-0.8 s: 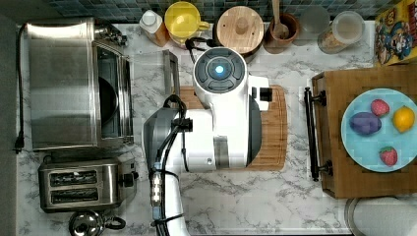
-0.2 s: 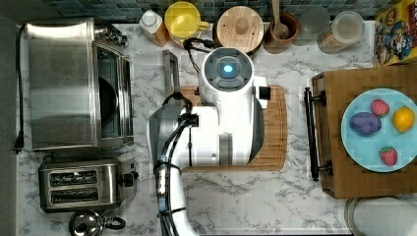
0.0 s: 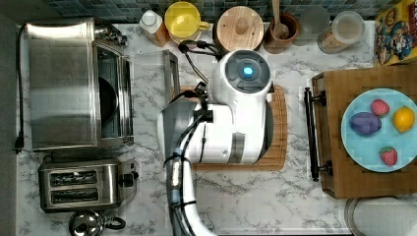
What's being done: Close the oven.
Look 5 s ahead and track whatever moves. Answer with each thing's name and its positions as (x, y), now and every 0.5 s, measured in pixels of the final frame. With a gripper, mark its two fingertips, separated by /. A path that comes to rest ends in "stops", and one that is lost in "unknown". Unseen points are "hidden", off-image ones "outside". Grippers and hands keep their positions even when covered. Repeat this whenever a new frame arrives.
gripper: (218, 107)/(213, 103) (223, 98)/(218, 96) (221, 97)/(217, 97) (220, 93)/(216, 92) (211, 104)/(207, 103) (202, 100)/(198, 99) (184, 101)/(180, 101) (183, 103)/(179, 102) (184, 108)/(181, 107) (183, 107)/(179, 106) (178, 106)/(174, 106)

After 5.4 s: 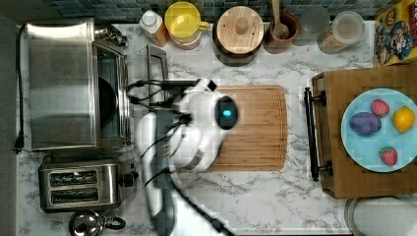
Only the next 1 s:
glass toaster oven door: (147, 96) (129, 95) (114, 95)
gripper: (163, 105)/(159, 105) (136, 105)/(130, 106) (104, 124)/(98, 125)

